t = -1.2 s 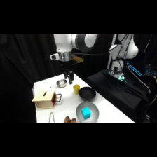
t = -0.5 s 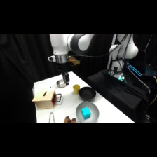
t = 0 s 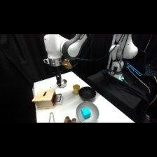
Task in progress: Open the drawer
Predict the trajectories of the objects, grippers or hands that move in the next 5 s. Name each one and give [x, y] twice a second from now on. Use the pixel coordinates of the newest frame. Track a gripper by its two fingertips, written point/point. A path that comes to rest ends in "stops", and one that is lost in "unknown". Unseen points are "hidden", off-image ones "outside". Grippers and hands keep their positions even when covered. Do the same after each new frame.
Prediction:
wooden drawer with red front: [48, 98] [48, 98] [48, 98] [48, 98] [48, 98] [48, 98] [48, 98] [51, 98] [56, 98] [59, 97] [59, 97]
gripper: [60, 80]/[60, 86] [58, 83]/[58, 89] [58, 85]/[58, 91] [60, 88]/[59, 94] [60, 91]/[60, 97] [59, 92]/[58, 99] [59, 93]/[59, 100] [62, 93]/[62, 100] [67, 93]/[68, 99] [69, 92]/[70, 98] [69, 89]/[70, 95]

